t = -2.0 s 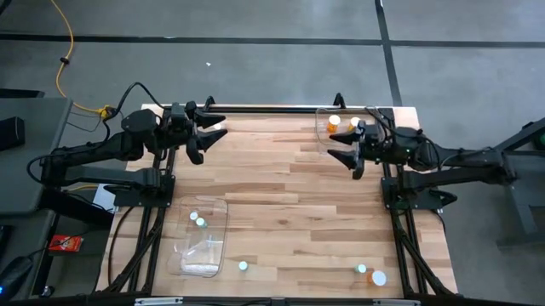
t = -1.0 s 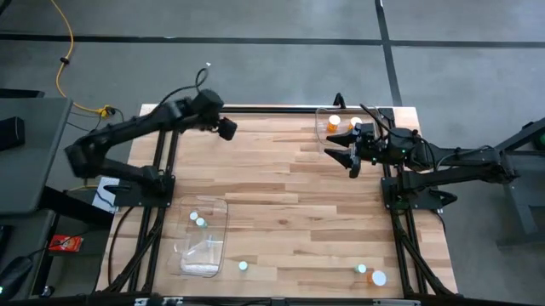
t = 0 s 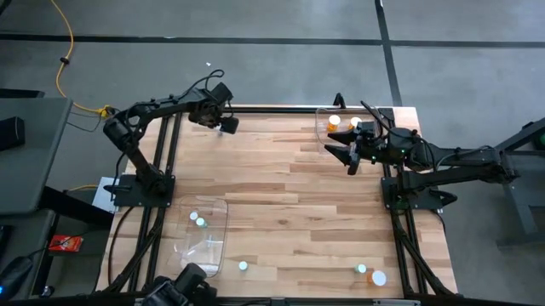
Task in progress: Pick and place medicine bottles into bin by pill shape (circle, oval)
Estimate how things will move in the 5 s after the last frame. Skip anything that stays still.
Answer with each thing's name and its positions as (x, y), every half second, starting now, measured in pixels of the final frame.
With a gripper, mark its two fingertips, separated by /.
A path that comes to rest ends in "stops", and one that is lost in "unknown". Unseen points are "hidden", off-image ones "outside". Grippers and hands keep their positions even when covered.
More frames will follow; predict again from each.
small clear white-capped pill bottle: (218, 128) hidden hidden hidden (249, 146) hidden hidden hidden hidden hidden hidden
robot's left gripper: (213, 126)/(224, 129) (215, 125)/(222, 127) (216, 126)/(220, 127) (223, 126)/(226, 128) (239, 135)/(240, 140) (240, 147)/(240, 152) (209, 215)/(208, 221) (208, 223)/(207, 229) (210, 225)/(209, 232) (213, 227)/(211, 237) (224, 189)/(224, 201)
robot's right gripper: (324, 146)/(327, 136) (324, 146)/(327, 136) (324, 146)/(327, 136) (324, 146)/(327, 136) (324, 151)/(326, 141) (324, 151)/(326, 141) (324, 151)/(326, 141) (320, 151)/(323, 141) (316, 153)/(319, 143) stops

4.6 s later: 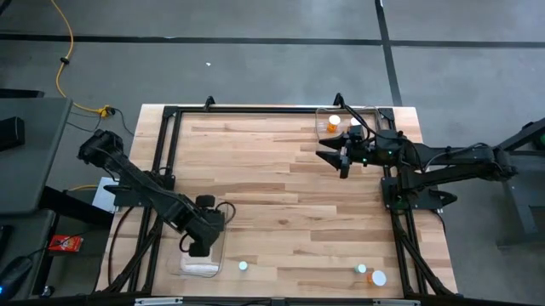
robot's left gripper: (214, 226)/(213, 236) (226, 167)/(228, 179) (236, 149)/(237, 158) (237, 147)/(238, 157) (237, 147)/(238, 157) (237, 147)/(238, 156) (237, 147)/(238, 156) (237, 147)/(238, 156) (228, 155)/(227, 166) (206, 215)/(203, 227) (211, 225)/(207, 240)
robot's right gripper: (316, 152)/(318, 142) (316, 151)/(318, 141) (316, 152)/(318, 140) (316, 155)/(317, 144) (344, 227)/(349, 215) (357, 268)/(368, 258) (355, 274)/(366, 265) (355, 274)/(365, 264) (320, 197)/(330, 186) (301, 185)/(308, 174) (302, 186)/(309, 174)

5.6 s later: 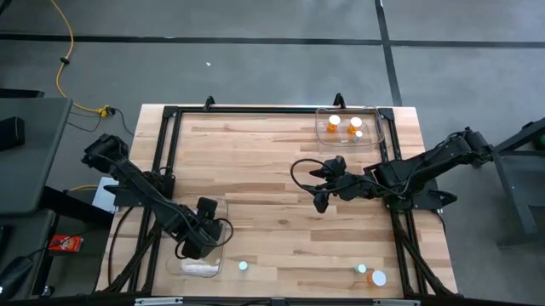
small clear white-capped pill bottle: hidden hidden hidden (206, 205) (250, 168) (274, 154) (278, 154) (278, 154) (285, 149) (304, 136) (314, 134)
robot's left gripper: (212, 223)/(208, 236) (210, 223)/(206, 234) (209, 226)/(207, 232) (207, 198)/(206, 205) (252, 149)/(252, 156) (272, 151)/(273, 158) (275, 150)/(276, 157) (275, 150)/(276, 157) (273, 144)/(274, 155) (258, 135)/(259, 148) (244, 129)/(245, 140)
robot's right gripper: (302, 186)/(309, 174) (302, 186)/(309, 174) (302, 186)/(309, 174) (293, 185)/(297, 173) (283, 176)/(285, 161) (278, 167)/(282, 153) (278, 164)/(282, 152) (279, 160)/(281, 154) (282, 154)/(284, 149) (305, 142)/(307, 137) (313, 142)/(314, 138)

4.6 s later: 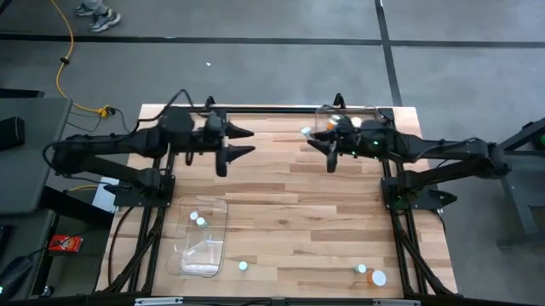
small clear white-capped pill bottle: (308, 133) (316, 134) hidden hidden hidden hidden hidden (341, 139) stops
robot's left gripper: (254, 134)/(255, 147) (244, 129)/(245, 141) stops
robot's right gripper: (308, 141)/(309, 137) (313, 142)/(314, 138) (340, 124)/(344, 122) (344, 134)/(348, 133) (338, 136)/(349, 133) (321, 144)/(327, 136) (319, 157)/(324, 146) (317, 181)/(319, 171) (351, 245)/(356, 233) (359, 273)/(367, 263) (359, 274)/(366, 266)

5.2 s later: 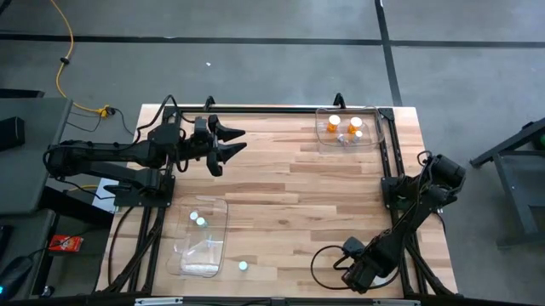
teal white-capped pill bottle: hidden (316, 184) (295, 170) (281, 161) (281, 160) (280, 160) (267, 152) (245, 138) (239, 144) (239, 152) (209, 207)
robot's left gripper: (246, 132)/(247, 144) (247, 133)/(248, 144) (261, 154)/(261, 168) (278, 151)/(278, 171) (280, 154)/(280, 169) (281, 156)/(281, 165) (277, 153)/(277, 159) (244, 133)/(245, 139) (239, 143)/(239, 148) (239, 152)/(238, 158) (208, 206)/(206, 211)
robot's right gripper: (360, 273)/(366, 267) (339, 218)/(341, 214) (289, 166)/(290, 161) (287, 165)/(287, 160) (286, 163)/(286, 158) (286, 163)/(286, 158) (288, 159)/(289, 151) (313, 146)/(316, 134) (314, 150)/(316, 138) stops

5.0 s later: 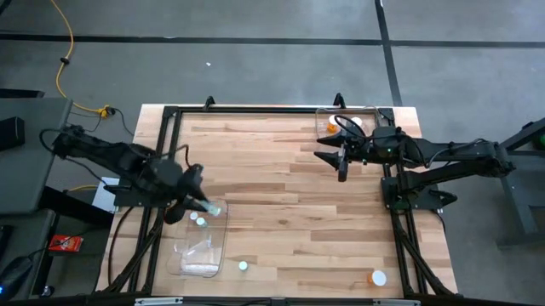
teal white-capped pill bottle: (209, 207) (198, 236) (201, 241) (205, 245) stops
robot's left gripper: (208, 206)/(206, 211) (198, 235)/(195, 240) (201, 240)/(197, 248) (206, 224)/(200, 237) (238, 162)/(239, 177) (243, 161)/(244, 175) (244, 163)/(244, 176) (244, 167)/(244, 180) stops
robot's right gripper: (314, 152)/(317, 141) (314, 155)/(317, 144) (316, 157)/(319, 146) (315, 157)/(318, 146) (315, 157)/(318, 146) (315, 156)/(318, 146) (316, 171)/(318, 162) (356, 246)/(364, 233) (370, 287)/(387, 278) (369, 284)/(386, 275) (360, 277)/(379, 272)

